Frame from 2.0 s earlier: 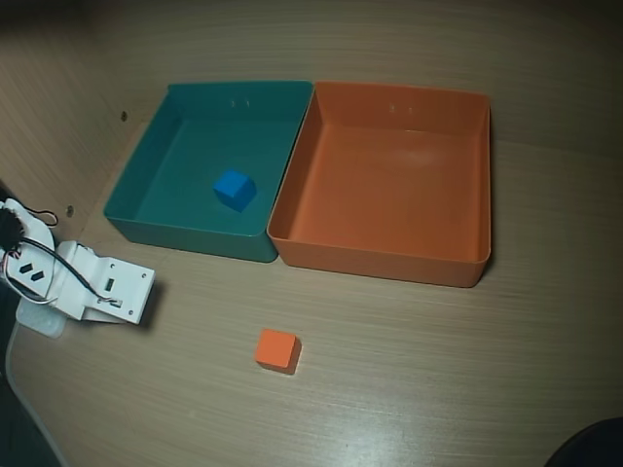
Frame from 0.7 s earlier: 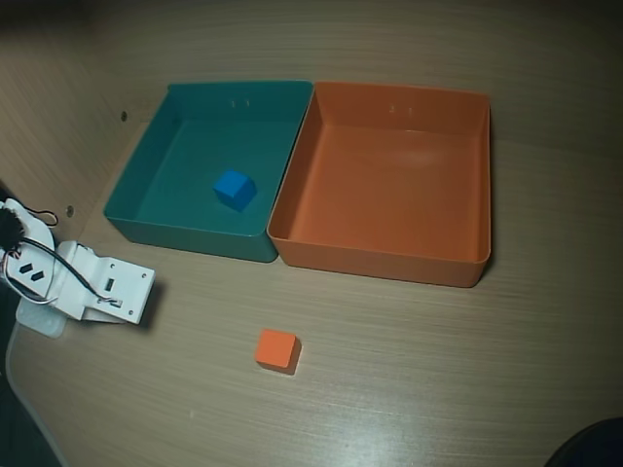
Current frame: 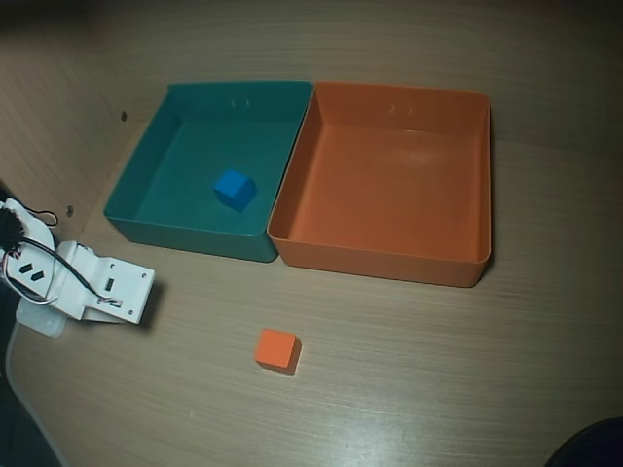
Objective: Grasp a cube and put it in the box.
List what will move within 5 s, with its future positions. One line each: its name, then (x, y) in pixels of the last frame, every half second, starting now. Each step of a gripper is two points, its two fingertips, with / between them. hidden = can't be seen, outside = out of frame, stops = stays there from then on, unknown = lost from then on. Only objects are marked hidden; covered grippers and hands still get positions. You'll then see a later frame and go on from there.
gripper: (128, 325)/(128, 324) (125, 320)/(126, 319) (111, 300)/(111, 299) (111, 294)/(111, 293) (178, 305)/(179, 305) (237, 355)/(238, 354) (281, 356)/(282, 355) (273, 339)/(273, 338) (278, 354)/(279, 354) (281, 361)/(281, 361) (281, 362)/(281, 361)

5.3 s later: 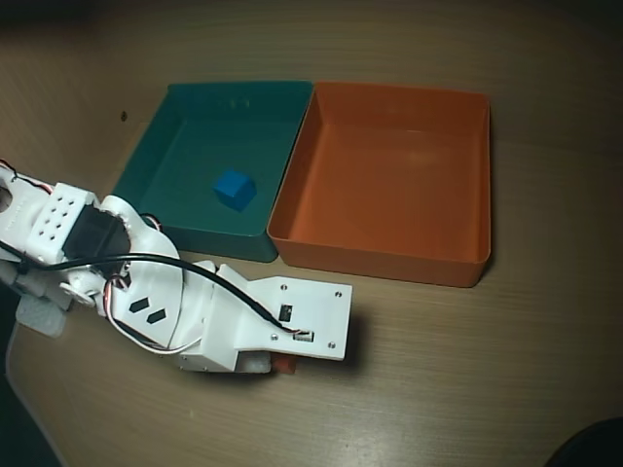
orange cube: (278, 351) (278, 351) (278, 351) (278, 351) hidden hidden hidden (282, 359) (291, 352) (314, 303) (328, 209)
gripper: (276, 368)/(276, 367) (276, 367)/(276, 366) (269, 373)/(293, 290) (269, 372)/(293, 285) (268, 378)/(290, 297) (269, 380)/(291, 299) (274, 383)/(282, 352) (276, 384)/(284, 355) (282, 382)/(290, 352) (318, 318)/(326, 279) (335, 227)/(333, 195)

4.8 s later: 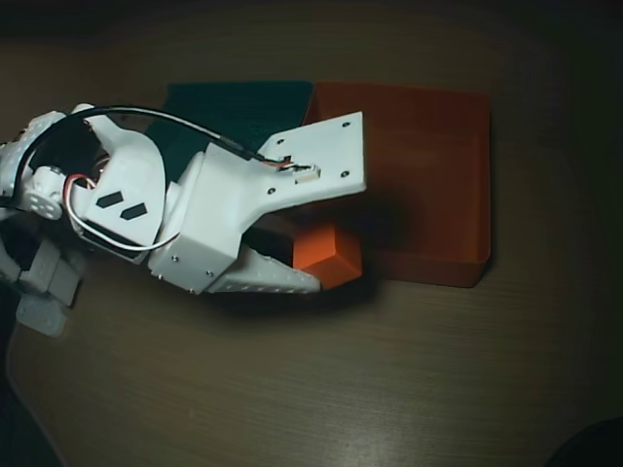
orange cube: (327, 256) (329, 155) (329, 163) (330, 172) (328, 190) (323, 210) stops
gripper: (328, 275)/(332, 240) (335, 174)/(328, 147) (339, 188)/(329, 165) (338, 197)/(328, 175) (338, 197)/(328, 175) (334, 195)/(313, 146) (334, 195)/(313, 146) (337, 197)/(321, 160) (336, 196)/(336, 196) (336, 196)/(336, 196) (320, 155)/(320, 155)

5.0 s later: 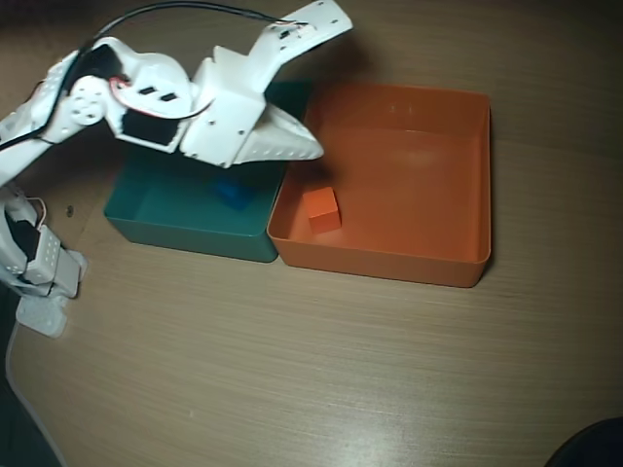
gripper: (320, 155)/(320, 155) (292, 216)/(292, 216) (245, 265)/(245, 265) (213, 286)/(213, 286) (193, 309)/(193, 309) (190, 304)/(190, 304) (170, 312)/(170, 312) (133, 316)/(133, 316) (127, 327)/(127, 327) stops

